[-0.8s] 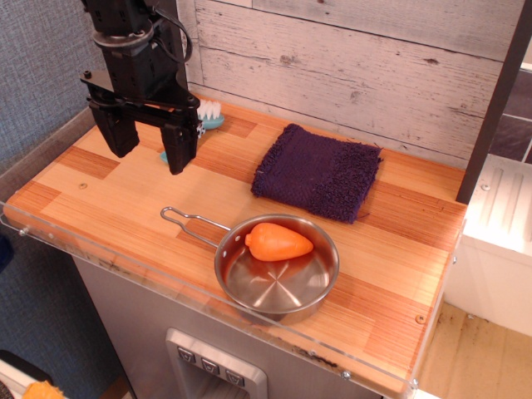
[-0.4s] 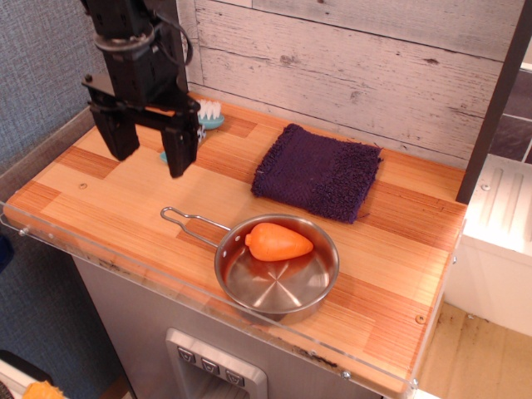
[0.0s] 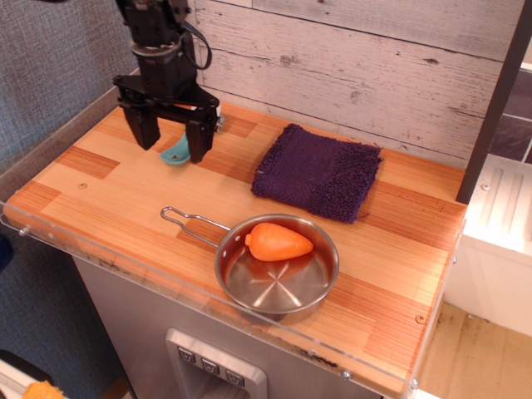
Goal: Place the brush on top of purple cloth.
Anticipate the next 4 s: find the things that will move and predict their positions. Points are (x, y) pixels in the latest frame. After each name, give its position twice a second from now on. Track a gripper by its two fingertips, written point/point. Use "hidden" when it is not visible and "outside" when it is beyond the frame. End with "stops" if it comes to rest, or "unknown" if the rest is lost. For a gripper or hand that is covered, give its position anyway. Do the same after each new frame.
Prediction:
teal brush with white bristles: (194, 131) (194, 131) (195, 133) (194, 125) (235, 90) (310, 114) (322, 139) (318, 154) (313, 170)
black robot gripper: (148, 147)/(197, 160) (163, 140)/(201, 153) (175, 140)/(203, 151) (177, 140)/(201, 146) (219, 104)/(247, 110) (291, 131)/(324, 136) (302, 135)/(339, 141) (252, 134)/(299, 144) (203, 133)/(258, 147)

